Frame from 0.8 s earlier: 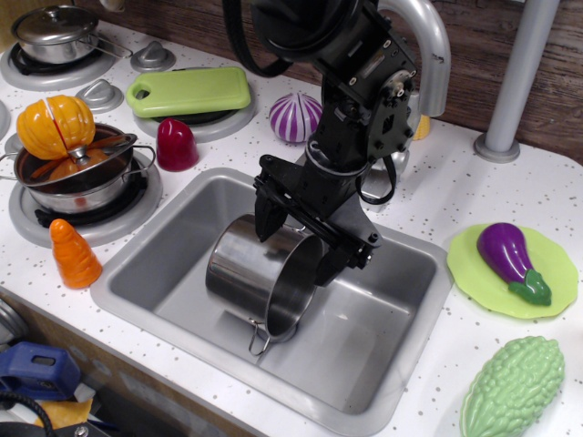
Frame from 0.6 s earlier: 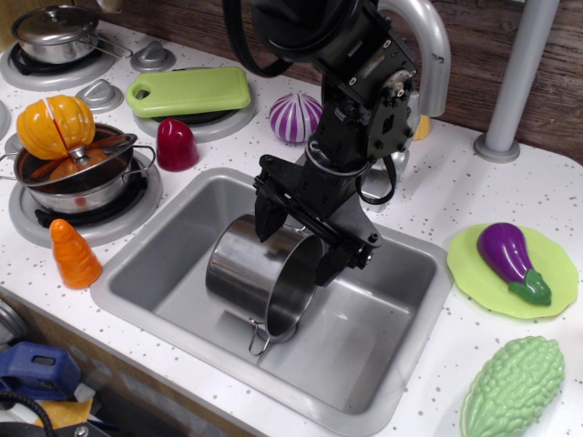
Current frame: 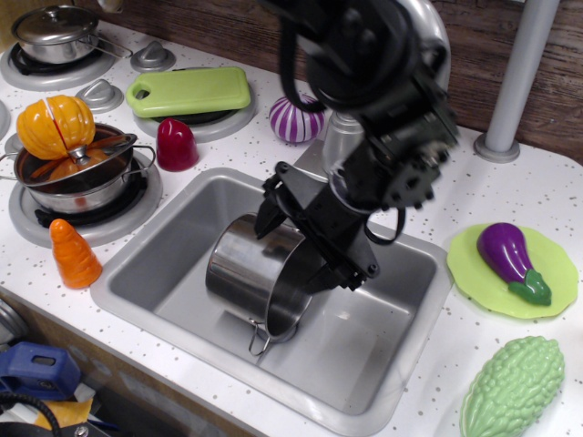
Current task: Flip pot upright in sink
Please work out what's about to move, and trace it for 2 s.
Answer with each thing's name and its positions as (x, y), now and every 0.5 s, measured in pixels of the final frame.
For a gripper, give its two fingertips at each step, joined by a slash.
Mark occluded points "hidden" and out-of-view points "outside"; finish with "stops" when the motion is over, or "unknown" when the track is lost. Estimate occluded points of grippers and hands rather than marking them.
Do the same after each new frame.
tall stainless steel pot: (264, 278) (264, 278) (262, 278) (252, 276) (267, 290)
black robot gripper: (258, 237)/(306, 290) (253, 238)/(291, 298) (240, 231)/(271, 295) (232, 222)/(256, 270) (234, 239)/(252, 254)

